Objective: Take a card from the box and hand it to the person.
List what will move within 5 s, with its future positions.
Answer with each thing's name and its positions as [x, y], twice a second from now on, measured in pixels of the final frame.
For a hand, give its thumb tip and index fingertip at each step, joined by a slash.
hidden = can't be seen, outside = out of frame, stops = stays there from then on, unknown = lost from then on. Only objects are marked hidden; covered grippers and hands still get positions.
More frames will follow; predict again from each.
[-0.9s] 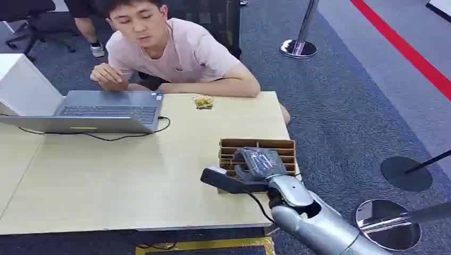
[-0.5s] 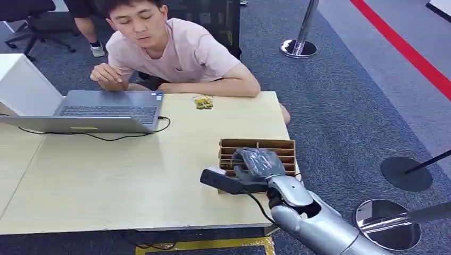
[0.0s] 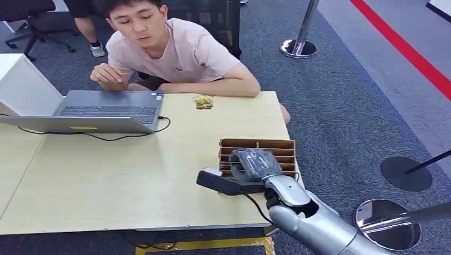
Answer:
small yellow patterned card: [232, 166] [232, 166] [232, 166] [232, 166] [231, 162] [227, 141] [214, 136] [199, 134] [193, 133] [199, 111] [203, 103]
five-fingered robot hand: [233, 168]/[230, 163] [232, 168]/[230, 164] [232, 168]/[230, 164] [232, 168]/[230, 164] [233, 164]/[231, 160] [234, 145]/[232, 140] [220, 140]/[216, 135] [202, 139]/[197, 134] [194, 139]/[187, 132] [195, 144]/[184, 121] [227, 123]/[245, 89]
human hand on the left: [121, 73]/[119, 81] [121, 73]/[119, 81] [121, 73]/[118, 81] [120, 73]/[118, 81] [120, 72]/[118, 80] [120, 72]/[117, 80] [118, 70]/[115, 77] stops
human hand on the right: outside outside outside outside outside [151, 66]/[150, 73] [168, 87]/[170, 94] [190, 114]/[194, 121] [199, 126]/[205, 131] [203, 105]/[201, 107] [202, 95]/[196, 97]

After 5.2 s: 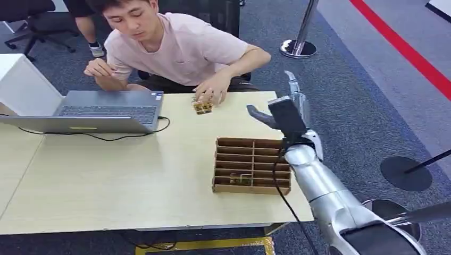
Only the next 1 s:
five-fingered robot hand: [248, 107]/[286, 72] [379, 109]/[397, 122] [383, 197]/[402, 213]
human hand on the right: [199, 97]/[195, 101] [197, 105]/[206, 111] [198, 103]/[204, 109]

